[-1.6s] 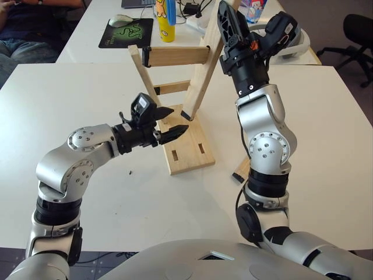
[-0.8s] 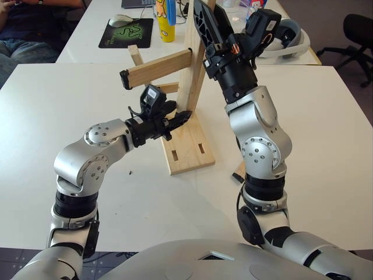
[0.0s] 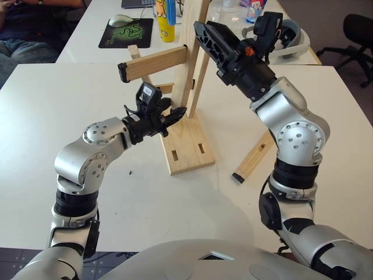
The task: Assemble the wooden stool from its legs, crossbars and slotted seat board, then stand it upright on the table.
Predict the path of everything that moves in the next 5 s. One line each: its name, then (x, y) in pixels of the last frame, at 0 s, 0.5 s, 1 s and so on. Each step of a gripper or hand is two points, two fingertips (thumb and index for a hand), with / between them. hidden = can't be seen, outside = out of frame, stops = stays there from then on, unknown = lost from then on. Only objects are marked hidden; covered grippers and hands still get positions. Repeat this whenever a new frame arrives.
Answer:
wooden leg: (189, 50) (207, 57) (218, 61) (219, 61) (220, 62) (214, 61) (215, 58) (208, 78) (197, 105) (195, 108) (198, 115)
wooden crossbar: (153, 63) (156, 66) (158, 68) (159, 68) (160, 69) (156, 71) (161, 70) (166, 88) (167, 114) (167, 118) (169, 122)
left gripper: (175, 101)/(186, 108) (190, 113)/(200, 126) (199, 120)/(208, 136) (199, 120)/(207, 137) (202, 121)/(210, 137) (203, 121)/(211, 136) (198, 119)/(206, 136) (179, 119)/(189, 134) (168, 119)/(178, 133) (179, 102)/(189, 119) (186, 70)/(193, 86)
right gripper: (195, 23)/(207, 22) (225, 19)/(223, 29) (246, 18)/(232, 34) (247, 20)/(231, 37) (235, 22)/(228, 39) (225, 23)/(222, 38) (222, 21)/(221, 33) (209, 57)/(211, 55) (197, 104)/(199, 88) (195, 112)/(198, 94) (197, 118)/(200, 101)

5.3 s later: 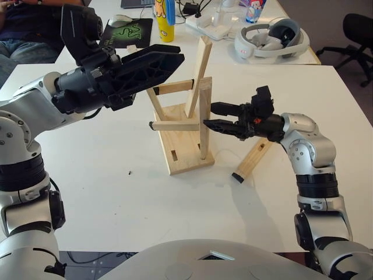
slotted wooden seat board: (184, 138) (184, 138) (184, 138) (184, 138) (184, 138) (184, 138) (183, 137) (181, 135) (180, 134) (181, 133) (181, 131)
wooden leg: (205, 121) (206, 118) (220, 124) (226, 120) (226, 116) (220, 112) (219, 115) (217, 117) stops
wooden crossbar: (175, 125) (177, 118) (184, 122) (189, 124) (187, 122) (181, 121) (181, 124) (181, 128) stops
wooden leg: (147, 83) (147, 83) (147, 83) (147, 83) (147, 83) (147, 83) (146, 82) (146, 80) (146, 79) (148, 77) (150, 76)
left gripper: (181, 49)/(184, 57) (179, 74)/(182, 83) (181, 78)/(188, 89) (177, 78)/(186, 89) (174, 78)/(185, 89) (173, 80)/(185, 90) (173, 79)/(185, 89) (173, 78)/(185, 89) (171, 75)/(183, 85) (167, 68)/(179, 79) (162, 62)/(175, 72)
right gripper: (203, 122)/(207, 107) (203, 121)/(210, 106) (217, 131)/(227, 114) (226, 127)/(238, 105) (227, 122)/(240, 99) (221, 117)/(233, 95) (219, 120)/(231, 97) (217, 123)/(229, 100) (223, 119)/(234, 96) (239, 106)/(248, 85) (254, 93)/(262, 74)
hand on the right: (2, 1)/(0, 4) (2, 1)/(0, 4) (2, 1)/(0, 4) (2, 1)/(0, 4) (2, 1)/(0, 4) (2, 1)/(0, 4) (2, 1)/(0, 4) (2, 1)/(0, 4) (4, 1)/(1, 4) (7, 1)/(4, 3) (11, 0)/(6, 1)

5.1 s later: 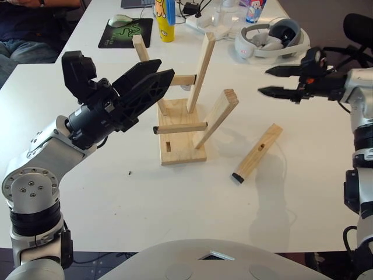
wooden leg: (258, 153) (258, 153) (258, 155) (260, 156) (264, 132) (253, 44) (212, 31) (198, 38) (199, 51) (197, 55) (196, 59)
left gripper: (161, 61)/(174, 71) (144, 62)/(158, 68) (144, 60)/(158, 66) (147, 58)/(162, 65) (148, 58)/(164, 65) (152, 54)/(167, 61) (175, 49)/(187, 60) (190, 58)/(204, 70) (193, 61)/(207, 73) (194, 62)/(209, 71) (192, 60)/(206, 68)
right gripper: (258, 90)/(265, 72) (257, 115)/(277, 109) (254, 133)/(275, 133) (256, 143)/(272, 144) (257, 119)/(271, 119) (248, 32)/(261, 31) (209, 5)/(218, 5) (200, 0)/(206, 0) (198, 12)/(203, 3) (195, 22)/(201, 3) (195, 44)/(199, 17)

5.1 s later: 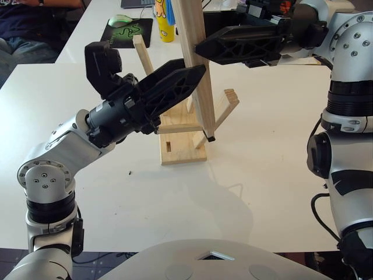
slotted wooden seat board: (181, 131) (181, 131) (181, 131) (181, 131) (181, 131) (181, 131) (184, 135) (187, 141) stops
wooden leg: (216, 120) (216, 120) (216, 120) (216, 120) (216, 120) (216, 120) (224, 120) (234, 121) stops
wooden crossbar: (181, 128) (181, 128) (181, 128) (181, 128) (181, 128) (181, 128) (190, 132) (202, 138) (203, 139) stops
wooden leg: (195, 60) (185, 57) (180, 54) (162, 53) (137, 71) (123, 113) (145, 114) (169, 115) (152, 132) (151, 139) (156, 150)
wooden leg: (150, 75) (150, 75) (150, 75) (150, 75) (150, 75) (150, 75) (149, 82) (147, 91) (147, 93) stops
wooden leg: (200, 73) (200, 73) (200, 73) (200, 73) (200, 73) (200, 73) (198, 75) (196, 78) stops
wooden crossbar: hidden hidden hidden hidden (176, 80) (176, 80) (175, 85) (174, 91) (173, 92) stops
left gripper: (192, 60)/(205, 67) (184, 61)/(196, 68) (182, 62)/(195, 69) (171, 67)/(185, 74) (146, 86)/(160, 93) (123, 120)/(136, 129) (146, 121)/(158, 130) (170, 123)/(183, 132) (153, 134)/(167, 138) (151, 140)/(168, 146) (156, 150)/(173, 160)
right gripper: (195, 49)/(199, 20) outside outside (146, 0)/(157, 0) outside outside outside (251, 0)/(265, 0) (255, 0)/(270, 0) stops
hand on the right: (12, 0)/(7, 1) (12, 0)/(7, 1) (12, 0)/(7, 1) (12, 0)/(7, 1) (12, 0)/(7, 1) (12, 0)/(7, 1) (9, 0)/(5, 3) (6, 0)/(4, 5) (5, 2)/(0, 9) (1, 11)/(0, 19) (9, 20)/(4, 34)

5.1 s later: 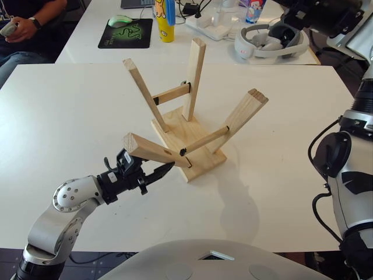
wooden leg: (236, 123) (236, 123) (234, 123) (231, 127) (228, 131) (230, 130) (226, 131) stops
wooden crossbar: (204, 141) (204, 141) (202, 141) (198, 142) (192, 144) (195, 142) (191, 141) stops
wooden leg: (157, 153) (159, 157) (156, 152) (156, 149) (157, 148) (162, 143) (156, 141) stops
wooden leg: (146, 95) (146, 95) (145, 94) (145, 93) (144, 92) (149, 88) (152, 86) stops
wooden leg: (194, 79) (194, 79) (194, 79) (195, 81) (196, 83) (201, 82) (204, 82) stops
wooden crossbar: (171, 94) (171, 94) (171, 94) (171, 94) (170, 94) (175, 92) (178, 91) stops
left gripper: (158, 152)/(175, 163) (159, 156)/(175, 167) (156, 151)/(173, 163) (157, 150)/(171, 162) (160, 150)/(170, 163) (162, 147)/(172, 159) (149, 167)/(152, 176) (128, 132)/(132, 134) (128, 79)/(132, 80) (125, 27)/(130, 27) (133, 10)/(139, 10)
right gripper: (256, 0)/(271, 0) (247, 5)/(265, 3) (239, 56)/(257, 51) (237, 78)/(255, 72) (237, 80)/(256, 74) (228, 59)/(250, 51) (218, 50)/(242, 41) (219, 48)/(243, 40) (220, 51)/(244, 43) (235, 30)/(250, 26) (242, 22)/(251, 20)
hand on the right: (11, 22)/(5, 37) (0, 41)/(0, 52) (0, 36)/(0, 47) (3, 29)/(1, 43) (9, 22)/(3, 37) (7, 24)/(1, 38) (8, 30)/(3, 46) (10, 28)/(4, 46) (23, 23)/(20, 39) (46, 7)/(44, 17) outside

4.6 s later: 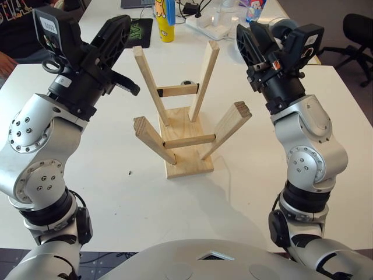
slotted wooden seat board: (185, 142) (185, 142) (185, 142) (186, 139) (186, 139) (185, 139) (182, 138) (180, 140) (177, 142) (179, 146) (195, 159)
wooden leg: (225, 131) (225, 131) (225, 131) (226, 128) (227, 127) (221, 130) (214, 133) (206, 139) (200, 143) (194, 150) (183, 170)
wooden crossbar: (189, 141) (189, 141) (189, 141) (191, 138) (192, 138) (186, 138) (179, 138) (172, 139) (166, 141) (164, 144) (165, 146)
wooden leg: (154, 141) (154, 141) (154, 141) (157, 139) (158, 139) (151, 135) (143, 130) (136, 128) (131, 128) (132, 129) (147, 123)
wooden leg: (152, 86) (152, 86) (152, 86) (152, 84) (152, 84) (156, 82) (162, 79) (164, 78) (164, 79) (171, 84) (213, 94)
wooden leg: (205, 82) (205, 82) (205, 82) (204, 79) (204, 79) (208, 81) (213, 83) (215, 87) (216, 90) (222, 100) (255, 131)
wooden crossbar: (178, 90) (178, 90) (178, 90) (178, 89) (178, 88) (182, 88) (187, 87) (189, 89) (189, 91) (194, 98) (228, 120)
left gripper: (124, 16)/(129, 16) (135, 8)/(142, 8) (147, 0)/(154, 0) (141, 9)/(147, 10) (179, 53)/(184, 54) (149, 40)/(155, 40) (99, 7)/(105, 7) (77, 0)/(84, 0) (65, 0)/(72, 0) (54, 0)/(61, 0) (51, 0)/(58, 0)
right gripper: (238, 24)/(251, 22) (242, 22)/(251, 20) (247, 19)/(251, 17) (246, 21)/(250, 20) (246, 21)/(250, 20) (229, 41)/(232, 40) (207, 68)/(210, 65) (232, 53)/(235, 50) (246, 27)/(249, 24) (210, 55)/(213, 52) (217, 114)/(219, 111)
hand on the right: (51, 3)/(50, 12) outside outside (20, 19)/(15, 31) (13, 27)/(5, 39) outside outside outside outside outside outside

